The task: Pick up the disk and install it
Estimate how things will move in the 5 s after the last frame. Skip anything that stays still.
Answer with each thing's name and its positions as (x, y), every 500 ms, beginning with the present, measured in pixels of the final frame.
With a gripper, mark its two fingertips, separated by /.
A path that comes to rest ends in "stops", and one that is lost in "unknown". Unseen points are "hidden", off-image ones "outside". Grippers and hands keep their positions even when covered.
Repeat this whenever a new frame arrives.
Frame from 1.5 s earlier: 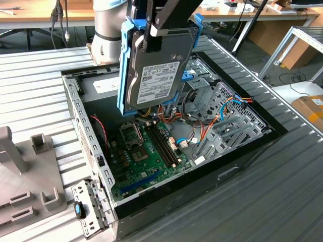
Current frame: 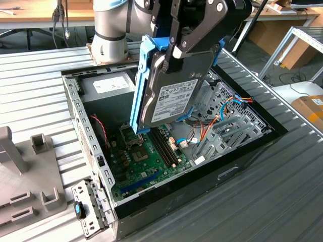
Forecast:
hard drive in blue caddy: (174, 85) (181, 84) (192, 82) (202, 80) (216, 77) (222, 76) (229, 77) (229, 79) (231, 83) (233, 86) (234, 87)
gripper: (162, 56)/(173, 69) (172, 54)/(183, 68) (189, 52)/(200, 64) (201, 50)/(213, 62) (216, 48)/(227, 59) (222, 48)/(234, 59) (228, 52)/(240, 63) (229, 54)/(240, 65) (232, 59)/(243, 69) (235, 63)/(246, 74) (237, 64)/(248, 75)

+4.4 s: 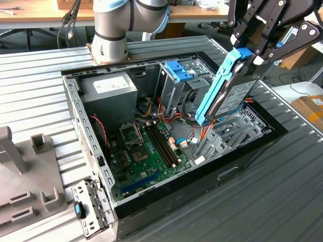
hard drive in blue caddy: (233, 86) (234, 87) (235, 87) (235, 88) (236, 88) (238, 88) (239, 87) (240, 86) stops
gripper: (234, 62)/(246, 73) (237, 64)/(248, 75) (237, 64)/(248, 75) (237, 64)/(248, 75) (238, 64)/(249, 75) (238, 64)/(249, 74) (241, 63)/(252, 73) (243, 62)/(254, 72) stops

